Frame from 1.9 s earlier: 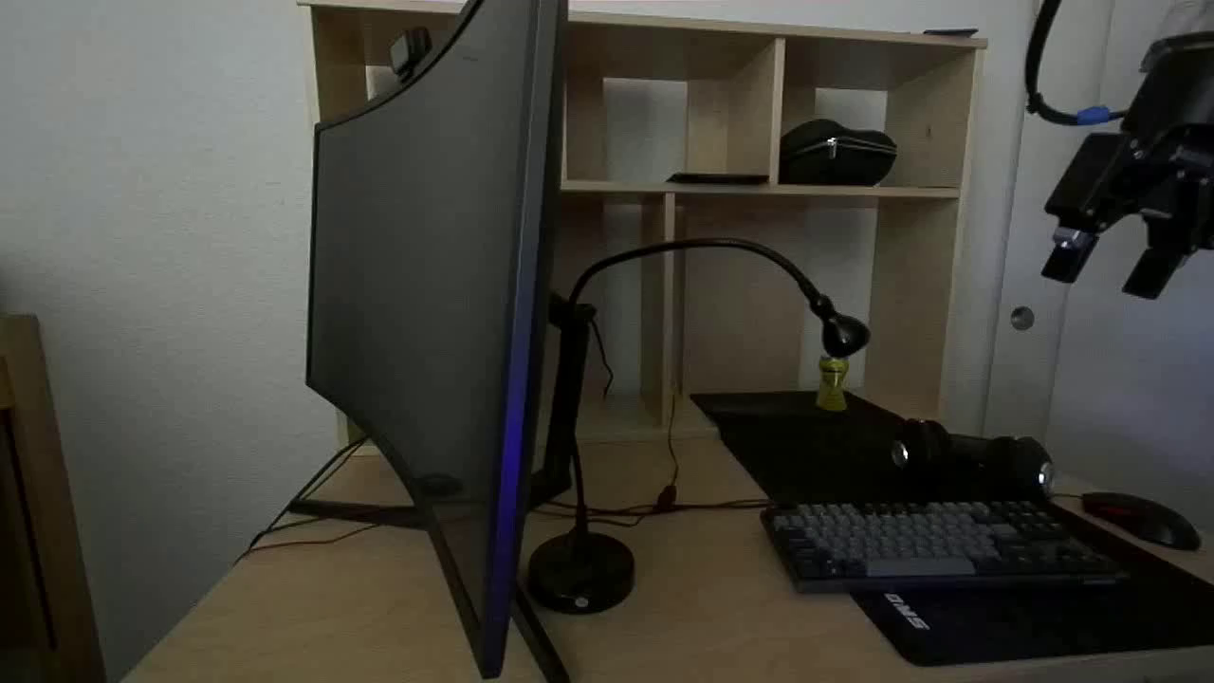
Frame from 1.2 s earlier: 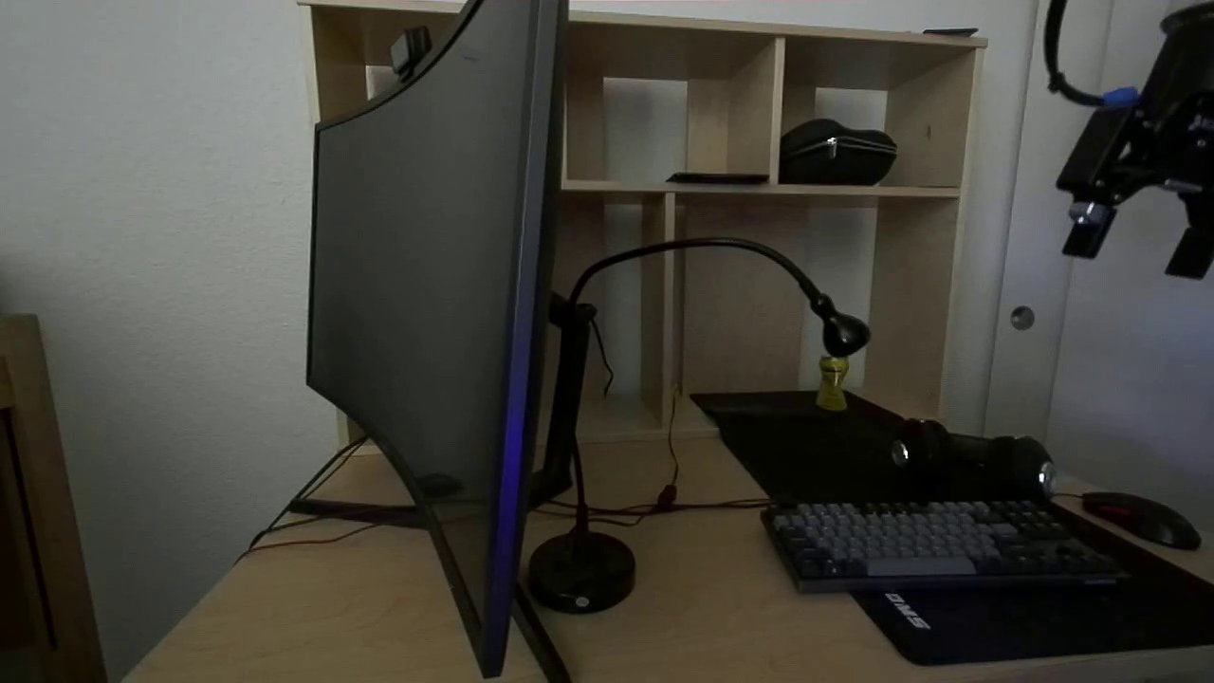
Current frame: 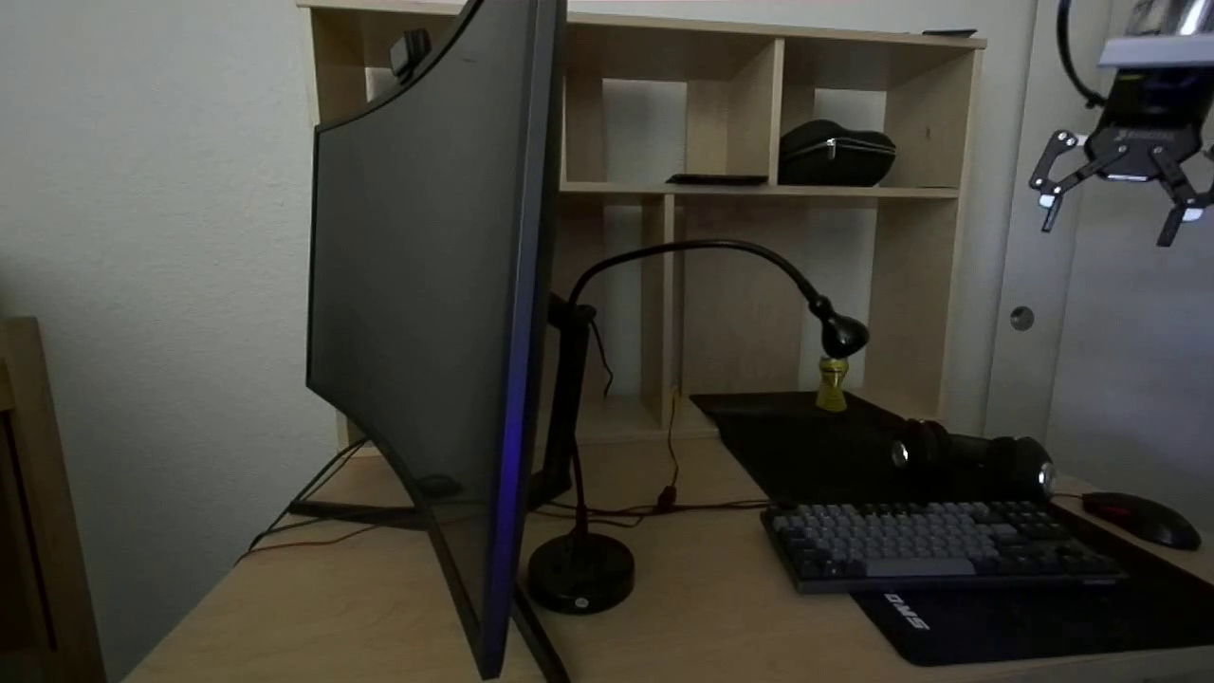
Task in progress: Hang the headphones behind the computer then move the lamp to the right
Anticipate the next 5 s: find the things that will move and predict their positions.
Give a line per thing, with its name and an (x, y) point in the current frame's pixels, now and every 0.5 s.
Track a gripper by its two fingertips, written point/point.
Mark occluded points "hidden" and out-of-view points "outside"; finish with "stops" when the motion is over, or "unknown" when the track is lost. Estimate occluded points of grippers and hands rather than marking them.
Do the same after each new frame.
black and silver headphones: (971, 461) (971, 461) (971, 461) (971, 461) (971, 461) (971, 461) (971, 461) (971, 461) (971, 461) (973, 457) (973, 424)
gripper: (1160, 243)/(1054, 231) (1144, 261)/(1042, 250) (1130, 304)/(1048, 292) (1115, 317)/(1041, 306) (1007, 365)/(971, 356) (1000, 376)/(974, 369) (1013, 423)/(1007, 412) (990, 445)/(995, 436) (990, 469)/(995, 461) (991, 463)/(992, 460) (957, 406)/(956, 403)

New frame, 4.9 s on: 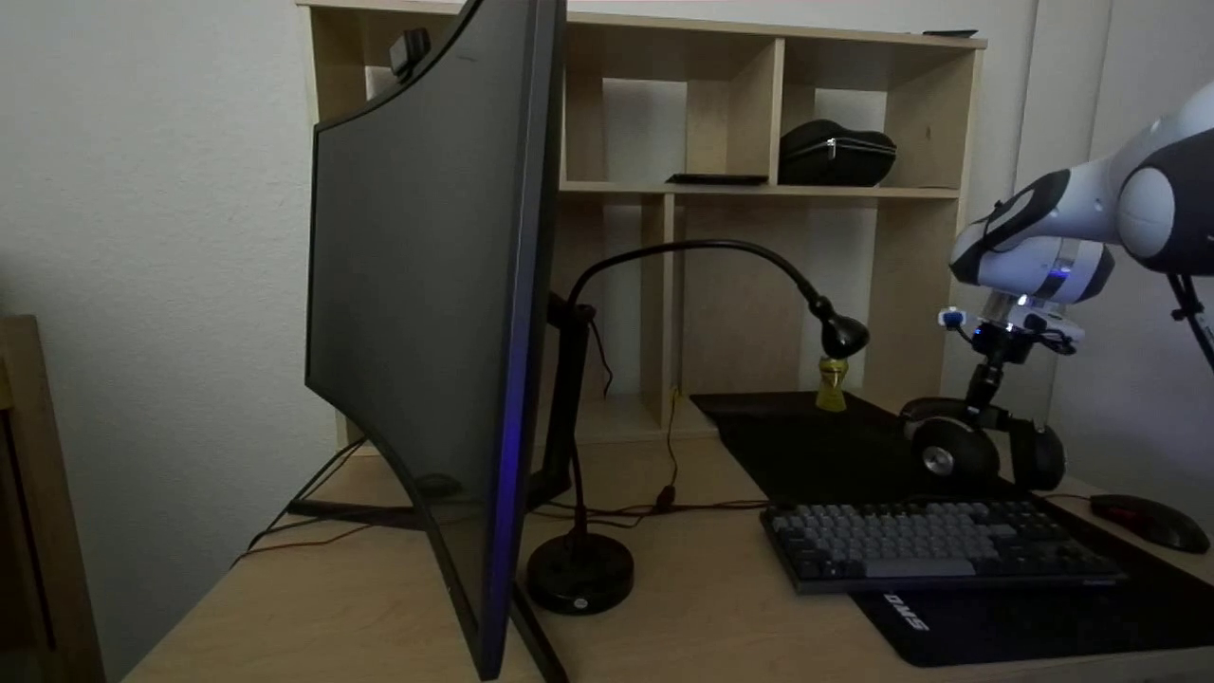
black and silver headphones: (979, 444) (956, 369) (937, 300) (916, 274) (830, 258) (792, 233) (711, 205) (654, 203) (589, 211) (572, 223) (541, 232)
gripper: (968, 426)/(967, 424) (930, 336)/(927, 332) (895, 268)/(890, 263) (886, 250)/(879, 245) (767, 217)/(759, 212) (745, 196)/(736, 190) (624, 158)/(613, 149) (615, 171)/(605, 162) (523, 154)/(515, 143) (516, 166)/(507, 154) (493, 170)/(486, 158)

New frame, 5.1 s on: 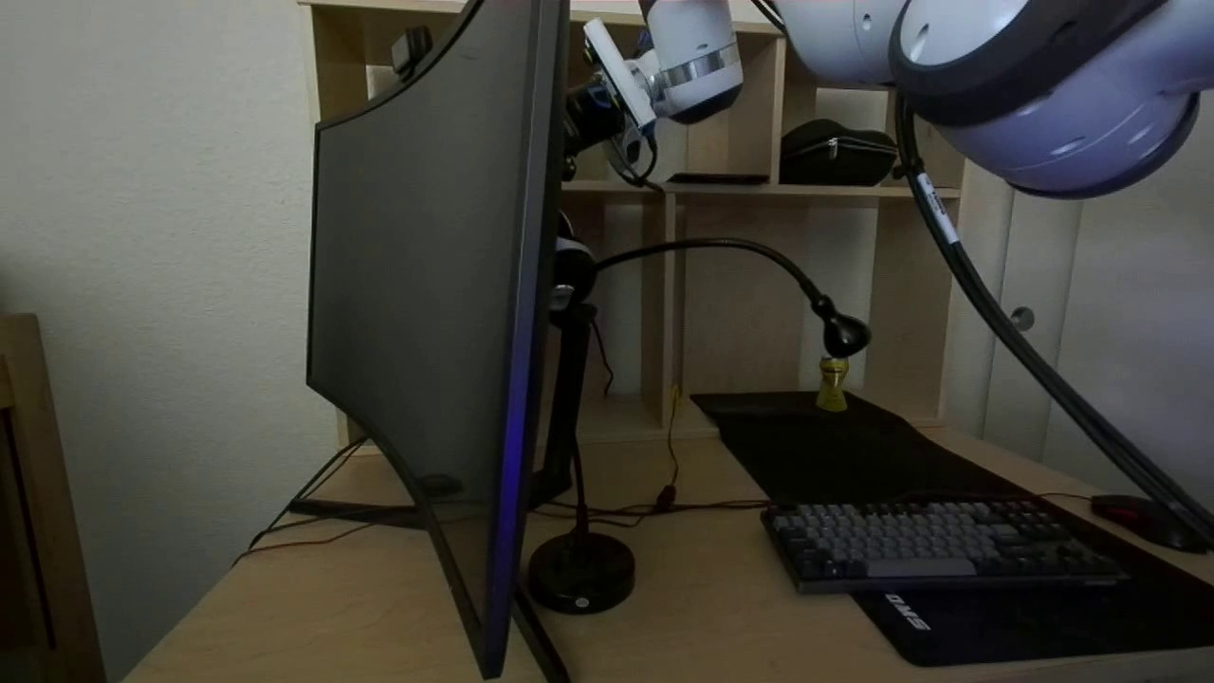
black and silver headphones: (537, 233) (534, 246) (530, 259) (525, 278) (525, 286) (532, 275) (527, 262) (521, 260) (523, 276) (529, 304) (550, 324)
gripper: (491, 171)/(483, 158) (487, 180)/(480, 167) (489, 193)/(482, 180) (494, 219)/(487, 207) (487, 228)/(481, 216) (511, 195)/(506, 182) (498, 180)/(495, 167) (482, 186)/(478, 172) (486, 196)/(483, 183) (500, 240)/(496, 228) (519, 269)/(504, 239)

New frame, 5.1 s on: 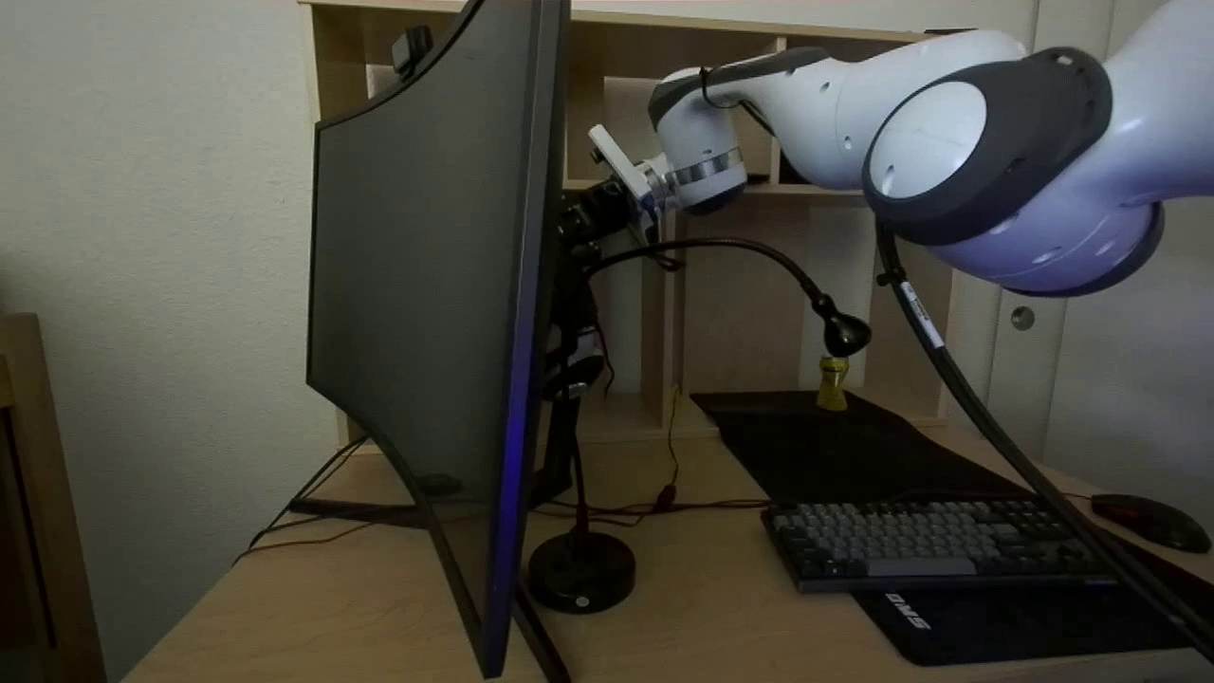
black and silver headphones: (554, 326) (550, 349) stops
gripper: (525, 269)/(507, 238) (574, 261)/(544, 232) (591, 224)/(561, 204) (631, 108)/(595, 111) (636, 76)/(597, 83) (676, 81)/(618, 114) (714, 71)/(638, 108) (700, 98)/(623, 123) (681, 48)/(603, 66) (683, 57)/(605, 77) (716, 61)/(627, 98)

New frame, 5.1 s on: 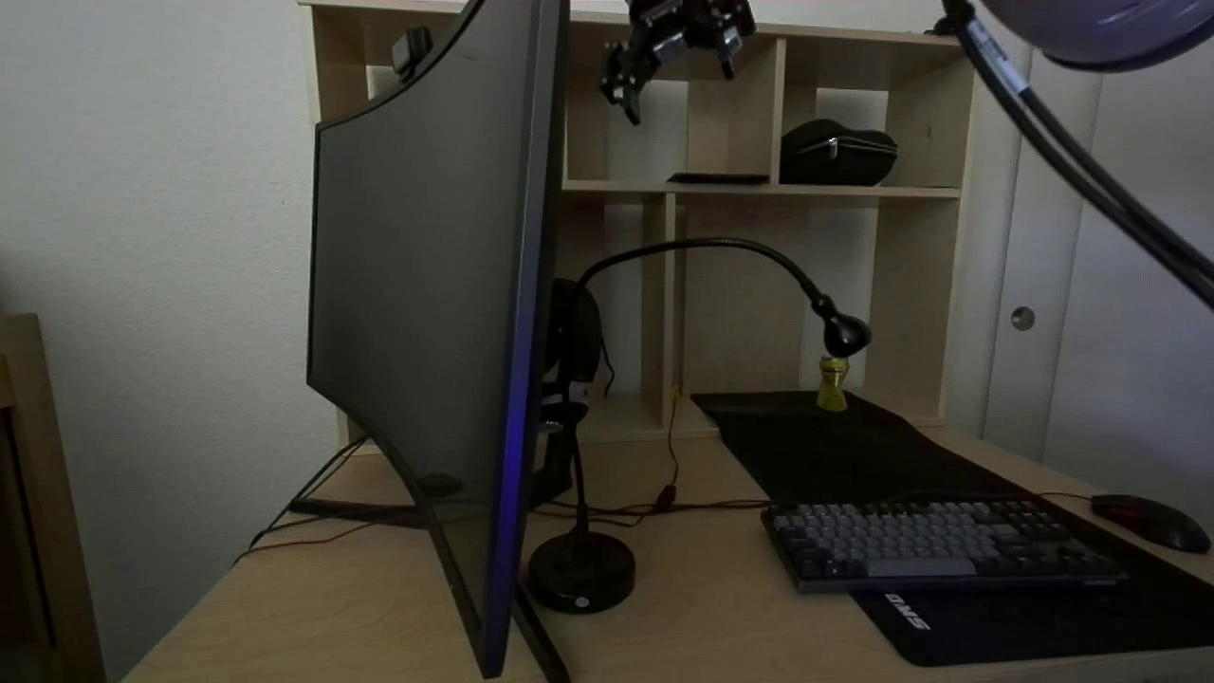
gripper: (721, 78)/(634, 117) (680, 210)/(619, 231) (626, 216)/(557, 225) (581, 233)/(506, 238) (561, 230)/(496, 238) (544, 226)/(496, 239) (574, 225)/(544, 237) (694, 208)/(666, 228) (672, 87)/(621, 135) (658, 110)/(621, 163) (593, 83)/(584, 146)

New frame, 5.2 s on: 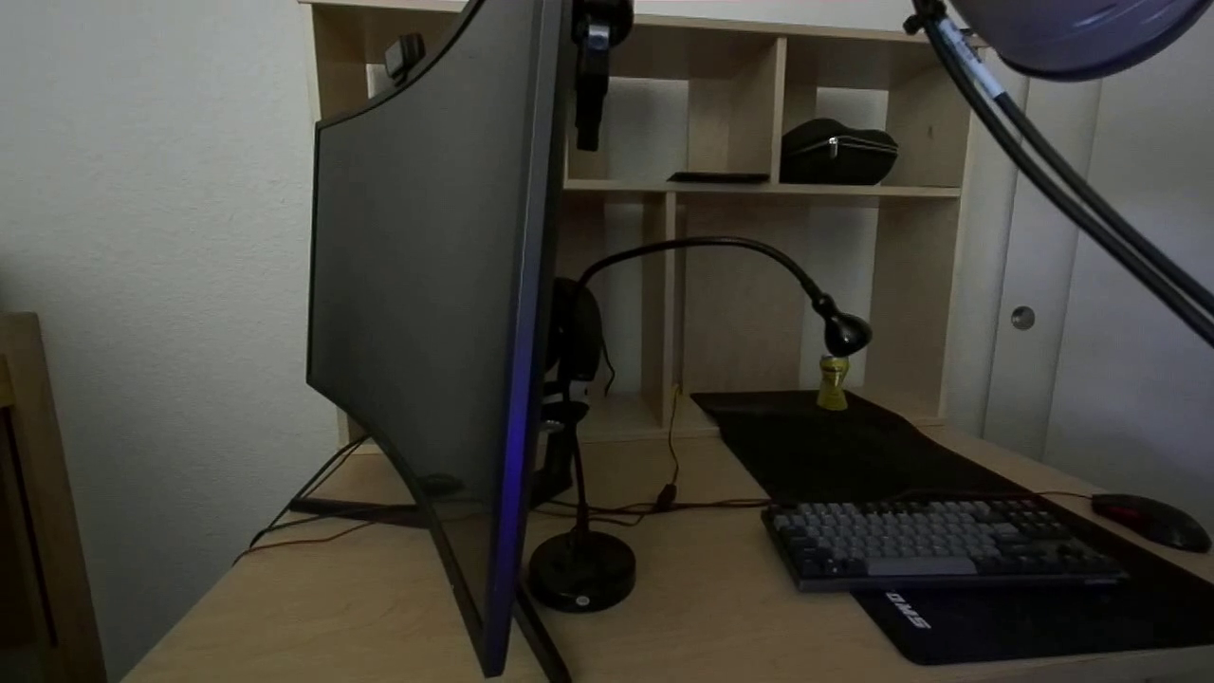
gripper: (596, 87)/(586, 149) (540, 84)/(552, 135) (562, 106)/(591, 144) (598, 109)/(621, 148) (600, 101)/(611, 127) (611, 114)/(617, 137) (620, 125)/(630, 149) (629, 124)/(642, 151) (629, 123)/(642, 151) (656, 161)/(673, 177) (703, 177)/(720, 206)

